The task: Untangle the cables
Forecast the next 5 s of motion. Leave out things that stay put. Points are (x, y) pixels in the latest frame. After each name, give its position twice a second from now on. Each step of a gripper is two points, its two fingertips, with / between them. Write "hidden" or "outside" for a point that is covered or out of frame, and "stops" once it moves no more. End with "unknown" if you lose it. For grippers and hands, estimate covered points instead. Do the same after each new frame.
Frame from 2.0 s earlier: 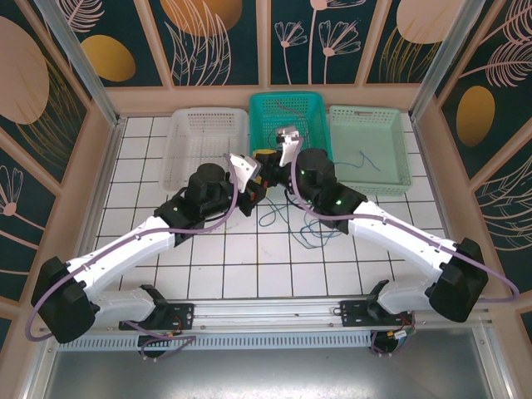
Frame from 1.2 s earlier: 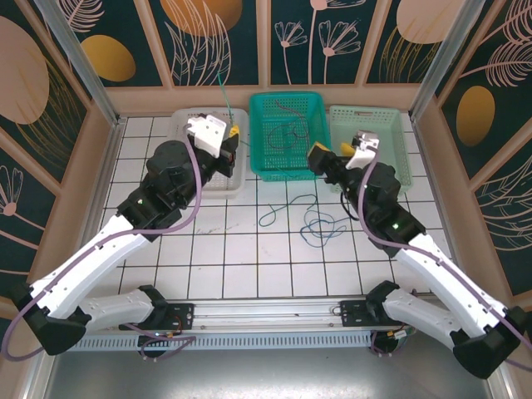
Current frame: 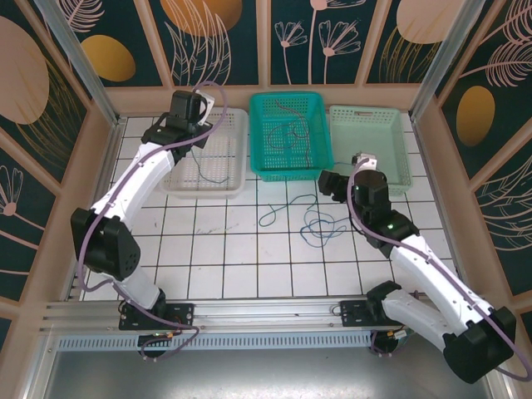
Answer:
green cable: (201, 158) (203, 154) (208, 156) (214, 153) stops
green cable: (287, 209) (287, 209) (287, 209) (287, 209) (287, 209) (287, 209) (285, 206) (282, 190) (293, 161) (284, 146) (274, 150)
robot's left gripper: (194, 123)/(194, 124) (209, 140)/(210, 140) (199, 142)/(217, 149) (192, 142)/(218, 151) (178, 135)/(208, 140) (180, 144)/(210, 145) (181, 149)/(210, 149) (213, 156)/(238, 165) (219, 159)/(242, 171) (239, 156)/(256, 163) (266, 157)/(276, 160)
robot's right gripper: (326, 172)/(351, 175) (324, 185)/(348, 188) (322, 189)/(346, 192) (288, 206)/(308, 202) (273, 214)/(292, 210) (269, 214)/(282, 211) (273, 206)/(273, 206) (276, 185)/(276, 185) (294, 154)/(294, 154) (288, 135)/(288, 135) (277, 138)/(277, 138)

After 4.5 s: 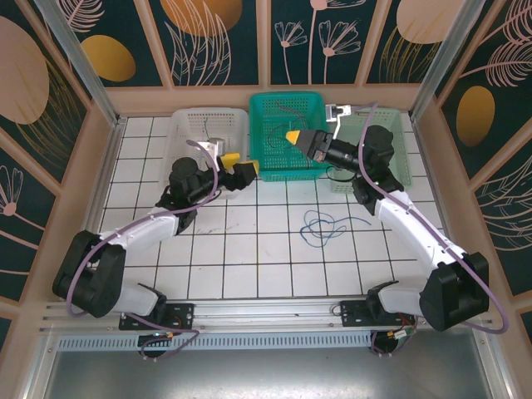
green cable: (284, 146) (274, 150) (272, 148) (272, 147) (276, 145) (281, 143) (301, 151) (313, 162) (315, 166) (312, 162) (306, 154)
robot's left gripper: (240, 156)/(257, 163) (267, 157)/(276, 159) (280, 154)/(285, 154) (285, 153)/(288, 153) (287, 153)/(288, 153) (285, 163)/(285, 163) (263, 175)/(263, 175) (259, 191)/(259, 191) (256, 191)/(256, 191) (243, 182)/(260, 193) (237, 162)/(263, 181)
robot's right gripper: (288, 135)/(288, 135) (277, 138)/(277, 138) (275, 137)/(275, 137) (272, 137)/(272, 137) (272, 137)/(272, 137) (290, 126)/(290, 126) (335, 127)/(335, 127) (356, 136)/(356, 136) (368, 143)/(368, 144) (364, 142)/(364, 142) (330, 141)/(330, 141)

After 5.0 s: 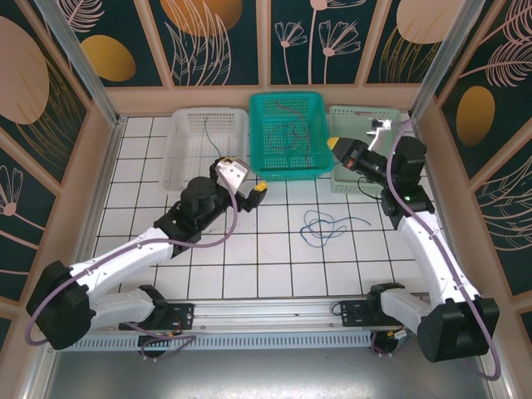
green cable: (306, 154) (303, 150) (304, 150) (287, 141) (270, 132) (243, 121) (212, 138) (217, 147) (217, 152) (214, 156) (214, 156)
robot's left gripper: (237, 162)/(263, 181) (261, 145)/(284, 168) (297, 143)/(304, 153) (303, 124)/(303, 124) (267, 115)/(267, 115) (219, 101)/(219, 101) (201, 131)/(201, 132) (209, 153)/(211, 154) (194, 140)/(220, 144) (231, 135)/(256, 145) (257, 165)/(277, 179)
robot's right gripper: (330, 141)/(330, 141) (320, 137)/(320, 137) (321, 136)/(321, 136) (325, 133)/(325, 133) (321, 127)/(335, 131) (328, 130)/(342, 135) (331, 133)/(345, 139) (337, 142)/(350, 150) (350, 159)/(365, 170) (343, 184)/(357, 193) (326, 216)/(337, 221)

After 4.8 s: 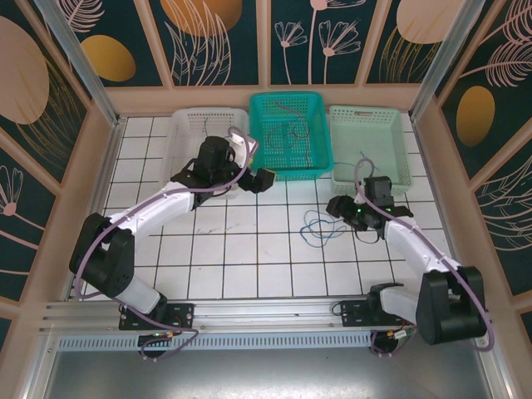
light blue cable: (321, 229) (321, 229) (320, 229) (318, 225) (314, 209) (312, 190) (314, 173) stops
robot's left gripper: (252, 161)/(273, 174) (256, 170)/(276, 184) (257, 169)/(277, 182) (256, 173)/(275, 186) (262, 171)/(280, 184) (273, 173)/(287, 187) (275, 176)/(288, 189) (273, 165)/(285, 179) (293, 155)/(296, 162) (305, 168)/(307, 174) (303, 170)/(307, 176)
robot's right gripper: (329, 208)/(343, 216) (328, 219)/(337, 223) (329, 221)/(335, 224) (330, 214)/(330, 214) (330, 185)/(330, 185) (333, 168)/(334, 167) (342, 153)/(342, 153) (338, 152)/(338, 151) (333, 155)/(333, 155) stops

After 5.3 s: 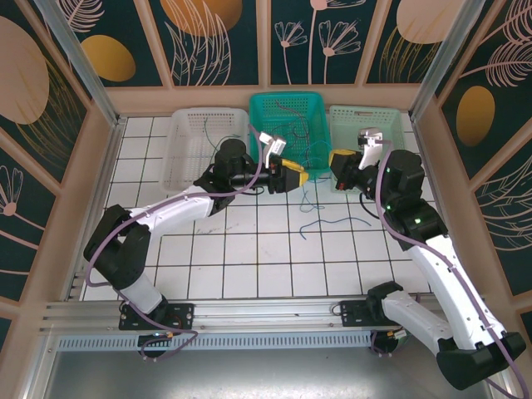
light blue cable: (313, 176) (311, 172) (311, 176) (311, 179) (311, 182) stops
robot's left gripper: (303, 170)/(307, 176) (307, 164)/(311, 170) (307, 168)/(308, 170) (286, 166)/(287, 167) (297, 156)/(304, 163) (295, 163)/(303, 179) (302, 166)/(308, 181) (309, 165)/(314, 176) (306, 171)/(306, 171) (302, 167)/(303, 167) (295, 158)/(295, 158)
robot's right gripper: (332, 153)/(332, 153) (329, 154)/(329, 154) (331, 153)/(331, 153) (336, 157)/(336, 157) (332, 153)/(332, 153) (326, 161)/(327, 161) (324, 161)/(324, 161) (323, 162)/(323, 162) (330, 158)/(330, 158) (336, 156)/(336, 156) (333, 166)/(333, 166)

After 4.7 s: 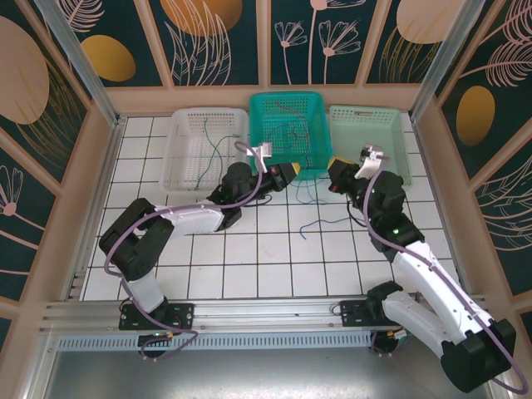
light blue cable: (310, 183) (312, 186) (313, 191) (314, 201) (314, 198) (315, 198) (317, 193) (321, 184) (331, 173) (352, 153) (382, 137)
robot's left gripper: (298, 166)/(298, 165) (302, 162)/(302, 162) (304, 183)/(304, 183) (310, 194)/(310, 194) (326, 196)/(324, 190) (320, 217)/(320, 198) (315, 213)/(319, 198) (322, 212)/(326, 206) (330, 213)/(338, 212) (304, 203)/(324, 207) (289, 198)/(314, 204)
robot's right gripper: (333, 158)/(333, 158) (335, 162)/(335, 162) (330, 164)/(330, 164) (324, 176)/(324, 176) (320, 174)/(320, 174) (316, 169)/(316, 169) (322, 170)/(322, 170) (324, 157)/(324, 156) (335, 153)/(335, 153) (378, 132)/(378, 132) (408, 111)/(408, 111)

